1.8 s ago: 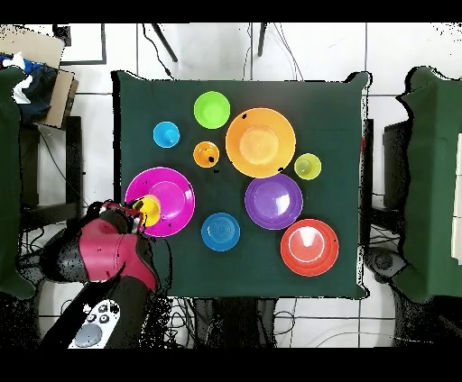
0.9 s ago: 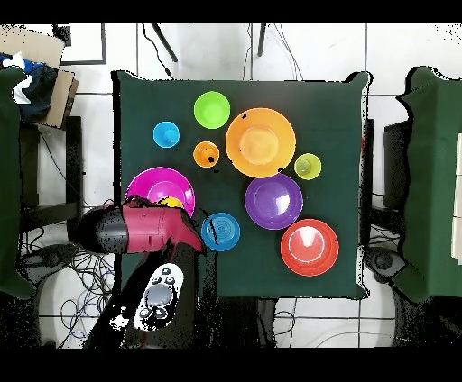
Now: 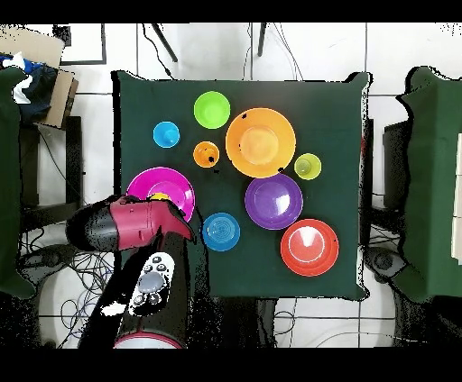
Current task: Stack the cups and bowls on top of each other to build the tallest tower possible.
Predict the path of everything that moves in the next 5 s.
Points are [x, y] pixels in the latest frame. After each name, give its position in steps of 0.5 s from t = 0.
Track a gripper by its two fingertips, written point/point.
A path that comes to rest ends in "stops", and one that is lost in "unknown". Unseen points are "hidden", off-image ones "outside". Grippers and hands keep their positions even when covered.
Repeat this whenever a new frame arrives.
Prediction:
yellow cup: [160, 208] [161, 207] hidden hidden hidden hidden [167, 198] stops
gripper: [150, 201]/[150, 201] [152, 200]/[152, 200] [153, 200]/[153, 200] [153, 199]/[153, 199] [155, 201]/[155, 201] [157, 197]/[157, 197] [160, 196]/[160, 196] stops

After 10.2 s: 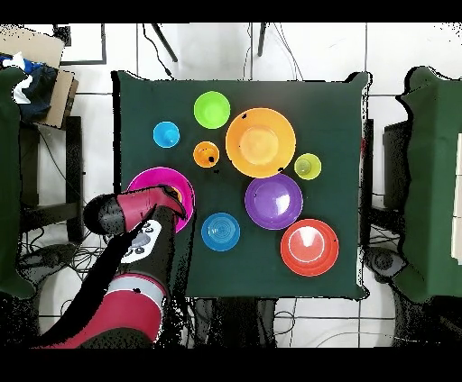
gripper: [161, 194]/[161, 194] [154, 192]/[167, 195] [153, 191]/[166, 193] [153, 191]/[166, 193] [150, 186]/[163, 188] [145, 180]/[158, 182] [144, 179]/[158, 181] [143, 178]/[156, 181] [139, 180]/[153, 183] [138, 180]/[152, 182] [141, 183]/[155, 186]

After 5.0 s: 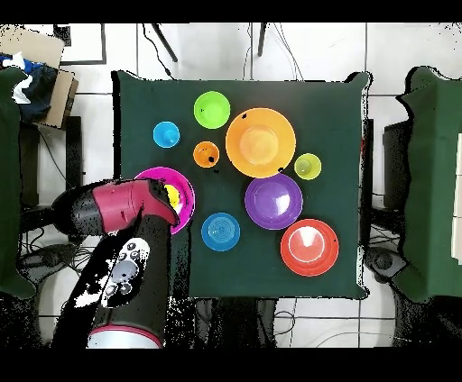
gripper: [141, 183]/[155, 186] [147, 185]/[162, 188] [167, 189]/[180, 193] [193, 193]/[207, 198] [217, 186]/[230, 191] [233, 179]/[247, 185] [234, 170]/[248, 175] [231, 157]/[245, 162] [226, 142]/[240, 147] [226, 141]/[240, 145] [231, 149]/[245, 152]

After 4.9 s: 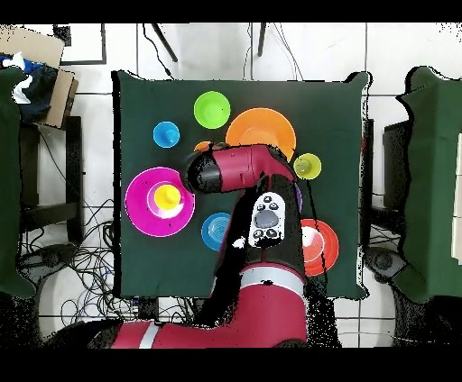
gripper: [230, 147]/[244, 150] [235, 151]/[249, 154] [229, 142]/[242, 144] [220, 133]/[234, 135] [225, 133]/[238, 134] [228, 135]/[241, 136] [228, 137]/[241, 137] [228, 140]/[241, 140] [229, 136]/[242, 137] [230, 131]/[242, 132] [229, 130]/[241, 131]

